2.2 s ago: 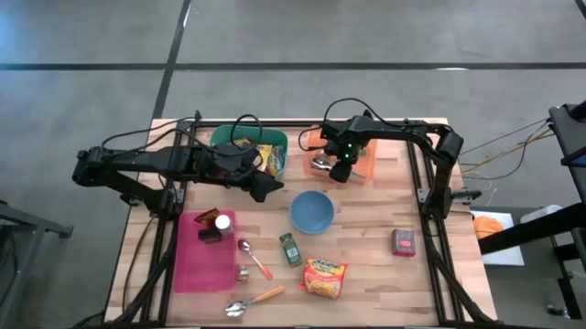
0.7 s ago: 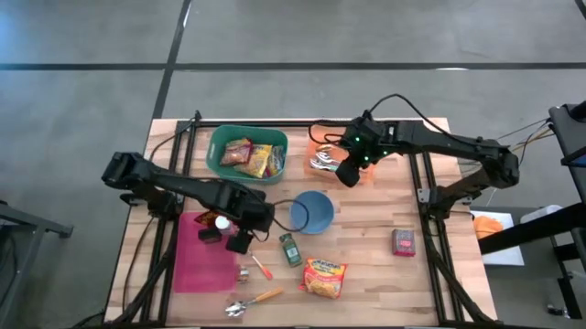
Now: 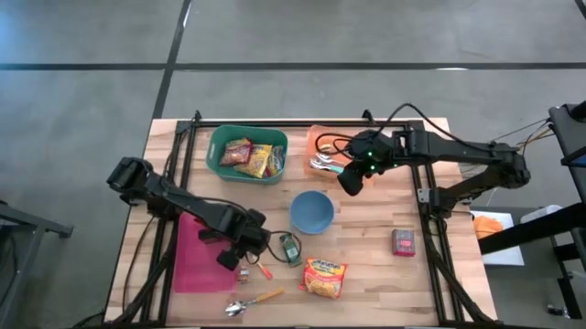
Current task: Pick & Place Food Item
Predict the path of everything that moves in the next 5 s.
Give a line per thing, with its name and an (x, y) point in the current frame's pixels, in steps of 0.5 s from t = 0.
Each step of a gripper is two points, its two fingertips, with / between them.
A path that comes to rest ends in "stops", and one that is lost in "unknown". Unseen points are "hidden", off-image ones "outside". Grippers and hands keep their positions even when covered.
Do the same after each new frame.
spoon with coral-red handle: (255, 259) (255, 259) (255, 259) (256, 258) (259, 254) (267, 235) (283, 217) (291, 212) (292, 196) (296, 186) (297, 186)
robot's left gripper: (252, 241)/(246, 251) (255, 249)/(248, 258) (254, 251)/(249, 258) (252, 253)/(252, 254) (260, 253)/(260, 253) (257, 233)/(257, 233) (271, 209)/(271, 209) (279, 216)/(279, 216) (288, 200)/(288, 200) (296, 187)/(296, 187) (296, 190)/(296, 190)
robot's right gripper: (337, 178)/(344, 170) (336, 184)/(342, 176) (336, 185)/(342, 176) (336, 185)/(342, 176) (336, 188)/(342, 180) (336, 196)/(341, 189) (311, 202)/(315, 196) (307, 201)/(307, 189) (314, 190)/(312, 174) (313, 182)/(310, 169) (311, 176)/(311, 174)

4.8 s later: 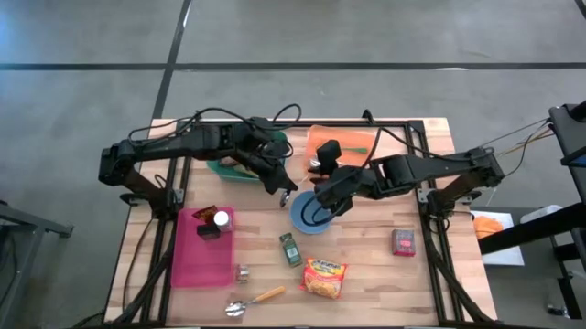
spoon with coral-red handle: (298, 186) (297, 186) (300, 188) (310, 184) (331, 172) (342, 164) (338, 164) stops
robot's left gripper: (296, 188)/(296, 188) (296, 190)/(296, 190) (302, 185)/(302, 188) (297, 168)/(294, 176) (268, 175)/(269, 185) (262, 190)/(264, 202) stops
robot's right gripper: (311, 179)/(309, 171) (313, 176)/(313, 175) (316, 183)/(316, 183) (323, 174)/(323, 174) (336, 153)/(336, 153) (347, 160)/(347, 160) (347, 169)/(347, 169) (344, 171)/(344, 170) (344, 171)/(344, 171) (343, 174)/(344, 173) (341, 175)/(346, 168)

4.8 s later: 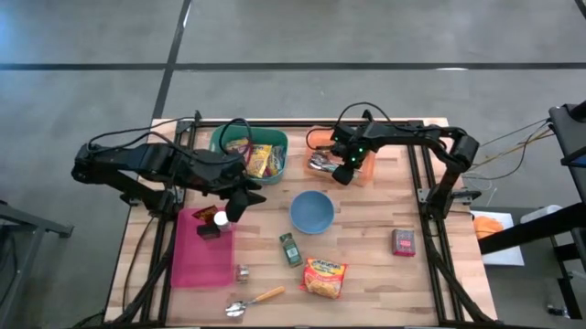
robot's left gripper: (262, 188)/(266, 200) (261, 187)/(265, 198) (256, 179)/(262, 191) (257, 177)/(261, 191) (259, 175)/(262, 190) (264, 165)/(269, 179) stops
robot's right gripper: (341, 176)/(345, 171) (340, 170)/(346, 163) (355, 180)/(363, 175) (374, 199)/(384, 195) (376, 211)/(386, 207) (378, 211)/(388, 208) (385, 227)/(407, 223) (384, 232)/(408, 228) (393, 235)/(418, 234) (392, 236)/(415, 235) (390, 236)/(410, 235)

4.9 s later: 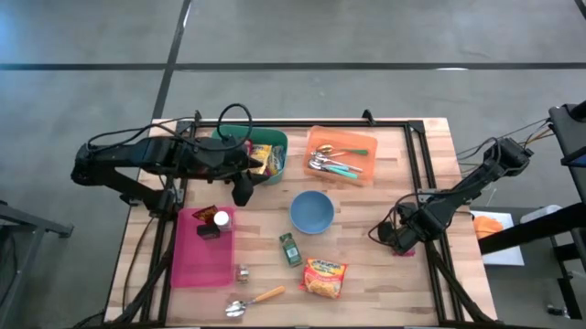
pink spice tin: (404, 242) (387, 225) (371, 208) (356, 171) (335, 142) (320, 139) (313, 130) (306, 114) (298, 99) (295, 99) (293, 104)
robot's left gripper: (264, 165)/(269, 177) (264, 165)/(269, 177) (269, 162)/(275, 173) (273, 158)/(278, 169) (302, 145)/(312, 160) (311, 149)/(322, 161) (285, 128)/(299, 139) (282, 112)/(297, 125) (283, 110)/(298, 123) (285, 110)/(305, 129) (279, 103)/(305, 126)
robot's right gripper: (389, 235)/(411, 235) (390, 235)/(406, 235) (367, 212)/(380, 214) (350, 163)/(364, 161) (328, 122)/(339, 121) (308, 133)/(319, 129) (312, 109)/(320, 107) (302, 86)/(308, 89) (291, 81)/(298, 82) (295, 82)/(302, 82) (293, 87)/(300, 87)

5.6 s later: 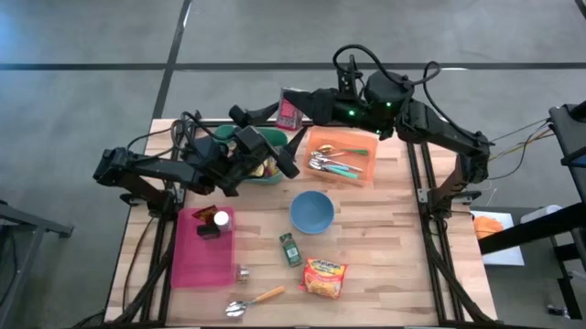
pink spice tin: (291, 109) (291, 106) (290, 105) (281, 109) (255, 126) (231, 171) (217, 218) (211, 231) (207, 241) (205, 247) (205, 248)
robot's left gripper: (283, 101)/(307, 125) (286, 103)/(302, 119) (288, 104)/(301, 118) (276, 109)/(289, 122) (251, 124)/(261, 135) (228, 173)/(235, 183) (207, 217)/(212, 228) (193, 234)/(196, 246) (198, 242)/(199, 254) (203, 243)/(205, 255) (203, 243)/(206, 257)
robot's right gripper: (287, 95)/(294, 95) (286, 95)/(292, 94) (284, 101)/(292, 97) (289, 97)/(297, 92) (304, 97)/(314, 89) (324, 140)/(339, 124) (328, 162)/(342, 145) (332, 175)/(346, 158) (332, 175)/(346, 158) (331, 176)/(346, 159) (331, 182)/(345, 165)

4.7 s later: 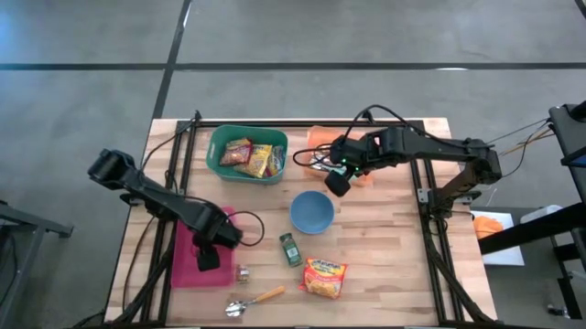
robot's left gripper: (202, 244)/(205, 256) (203, 242)/(206, 258) (207, 243)/(209, 260) (206, 239)/(209, 256) (218, 235)/(221, 253) (258, 220)/(261, 238) (276, 209)/(279, 227) stops
robot's right gripper: (331, 178)/(346, 161) (330, 182)/(345, 165) (330, 182)/(345, 165) (330, 184)/(344, 167) (342, 200)/(358, 183) (355, 243)/(372, 227) (340, 266)/(357, 257) (335, 267)/(350, 261) (332, 271)/(345, 267) (334, 271)/(341, 269) (336, 270)/(338, 270)

